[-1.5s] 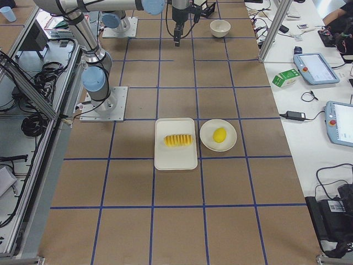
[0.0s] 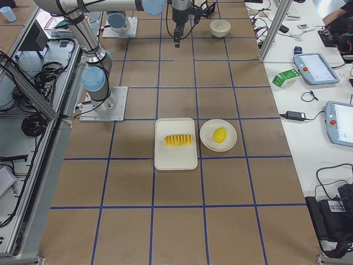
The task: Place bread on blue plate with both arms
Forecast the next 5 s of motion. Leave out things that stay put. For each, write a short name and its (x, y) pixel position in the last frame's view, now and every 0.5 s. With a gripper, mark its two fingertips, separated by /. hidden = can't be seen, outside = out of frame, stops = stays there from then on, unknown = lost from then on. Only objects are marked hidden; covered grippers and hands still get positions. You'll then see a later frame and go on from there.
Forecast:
ridged yellow bread: (178, 140) (178, 140) (178, 140) (178, 140) (178, 140) (178, 140) (178, 140) (178, 140) (179, 139) (181, 135) (183, 131)
right gripper: (177, 47)/(177, 44) (177, 64)/(177, 60) (176, 80)/(176, 75) (175, 96)/(176, 91) (176, 113)/(176, 108) (177, 130)/(177, 125) (177, 142)/(177, 137) (177, 147)/(177, 140) (177, 146)/(178, 140) (179, 140)/(180, 135) (181, 135)/(181, 130)

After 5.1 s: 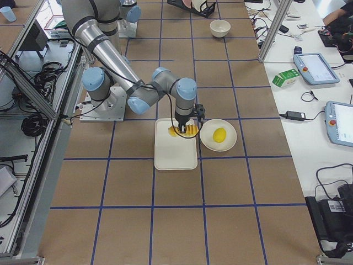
ridged yellow bread: (183, 130) (189, 112) (195, 93) (195, 79) (196, 68) (197, 58) (194, 50) (192, 49) (191, 51) (191, 53) (191, 55)
blue plate: hidden hidden (185, 25) (188, 39) (191, 52) (192, 56) stops
right gripper: (182, 133)/(182, 129) (187, 114)/(187, 110) (193, 95)/(193, 91) (193, 81)/(193, 77) (193, 69)/(194, 66) (194, 59)/(194, 55) (192, 51)/(192, 48) (191, 50)/(191, 47) (190, 52)/(190, 49) (190, 54)/(190, 51) (191, 55)/(191, 52)
left gripper: outside outside (183, 20)/(183, 17) (185, 32)/(185, 30) (188, 44)/(188, 42) (189, 49)/(189, 46) (190, 49)/(190, 47) (189, 48)/(189, 45) (189, 44)/(189, 41) (188, 39)/(188, 36) (187, 31)/(187, 28)

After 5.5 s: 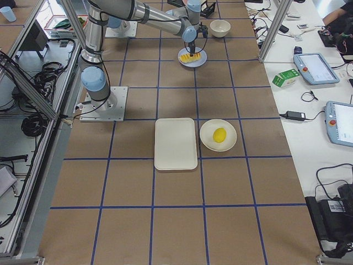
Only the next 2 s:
right gripper: (192, 57)/(191, 53) (193, 55)/(193, 51) (193, 52)/(193, 49) (193, 49)/(193, 45) (192, 46)/(193, 43)

